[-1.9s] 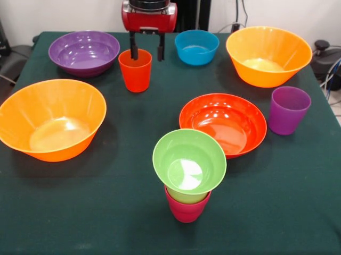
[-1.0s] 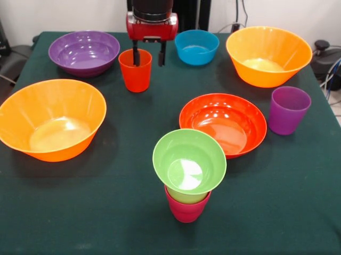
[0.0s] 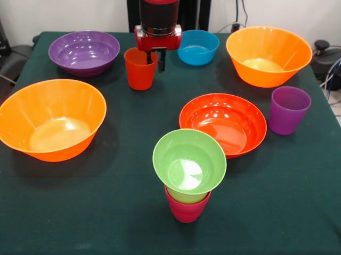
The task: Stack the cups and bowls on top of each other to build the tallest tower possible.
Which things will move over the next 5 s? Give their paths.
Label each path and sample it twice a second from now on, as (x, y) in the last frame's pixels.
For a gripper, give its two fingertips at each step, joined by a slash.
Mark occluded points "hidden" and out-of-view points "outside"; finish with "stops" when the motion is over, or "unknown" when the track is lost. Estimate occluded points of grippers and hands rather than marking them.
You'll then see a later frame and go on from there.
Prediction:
orange cup: (141, 69) (139, 69) (136, 68) (131, 56) (138, 40) (155, 30) (173, 32) (183, 40) (192, 56) (185, 87) (176, 105)
gripper: (163, 71)/(153, 72) (156, 71)/(156, 71) (154, 71)/(154, 71) (151, 64)/(151, 64) (151, 46)/(151, 46) (173, 36)/(173, 36) (195, 37)/(195, 37) (210, 48)/(210, 48) (223, 61)/(223, 61) (220, 94)/(220, 94) (209, 118)/(209, 118)

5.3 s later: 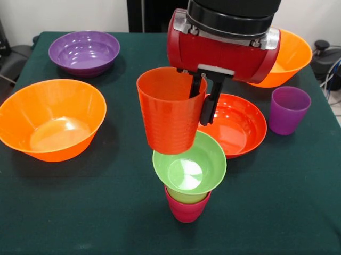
orange cup: (172, 109) (181, 121) (188, 129) (181, 131) (181, 136) (188, 139) (195, 138) (188, 136) (184, 142) (185, 144) (189, 144)
gripper: (202, 122)/(202, 122) (210, 132)/(210, 132) (219, 141)/(219, 141) (208, 143)/(208, 143) (206, 149)/(206, 149) (216, 151)/(216, 151) (223, 149)/(223, 149) (214, 147)/(214, 147) (207, 153)/(207, 153) (209, 156)/(209, 156) (212, 154)/(212, 154)

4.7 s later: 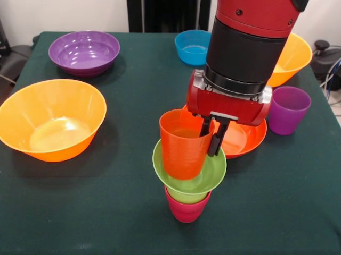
orange cup: (186, 143) (191, 144) (195, 145) (193, 145) (188, 144) (185, 144) (187, 144) (189, 146) (199, 155) stops
green bowl: (189, 165) (189, 165) (189, 165) (189, 163) (188, 161) (186, 159) (189, 160) (191, 162) (193, 164) stops
gripper: (209, 154)/(209, 154) (214, 155)/(214, 155) (218, 155)/(218, 155) (216, 156)/(216, 156) (209, 154)/(209, 154) (206, 154)/(206, 154) (208, 154)/(208, 154) (214, 155)/(207, 153) (226, 158)/(200, 151) (228, 158)/(201, 151) (230, 157)/(203, 150)

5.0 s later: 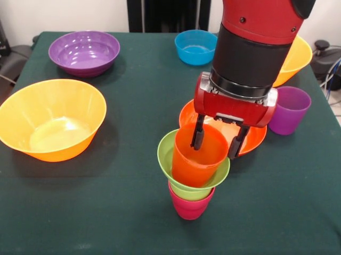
gripper: (230, 157)/(203, 150) (242, 145)/(212, 137) (257, 131)/(225, 124) (284, 114)/(252, 108) (305, 100)/(276, 94) (301, 99)/(276, 93) (290, 106)/(266, 99) (302, 103)/(278, 95) (319, 99)/(295, 91) (326, 99)/(301, 91) (325, 108)/(302, 100)

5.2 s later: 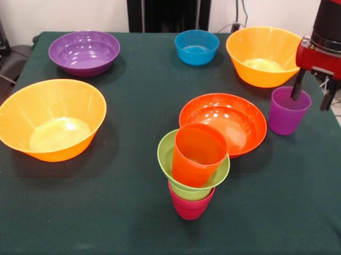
gripper: (323, 109)/(301, 101) (311, 108)/(291, 99) (315, 111)/(295, 104) (314, 117)/(294, 110) (314, 117)/(294, 109) (314, 116)/(293, 108) (306, 110)/(286, 102) (300, 106)/(281, 97) (303, 101)/(284, 92) (307, 97)/(288, 89) (302, 95)/(283, 87)

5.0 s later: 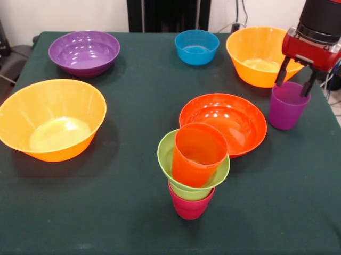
purple cup: (289, 105) (290, 105) (289, 106) (289, 106) (289, 106) (289, 106) (290, 106) (289, 106) (289, 106) (284, 109) (274, 113)
shallow red bowl: (223, 126) (223, 126) (223, 126) (223, 126) (223, 126) (223, 126) (223, 126) (223, 126) (223, 126) (217, 127) (207, 128)
gripper: (302, 95)/(283, 87) (312, 93)/(294, 85) (322, 90)/(303, 82) (318, 90)/(299, 82) (304, 89)/(285, 81) (306, 85)/(288, 76) (304, 89)/(286, 80) (296, 92)/(278, 83) (287, 95)/(270, 85) (274, 104)/(257, 94) (259, 108)/(257, 107)

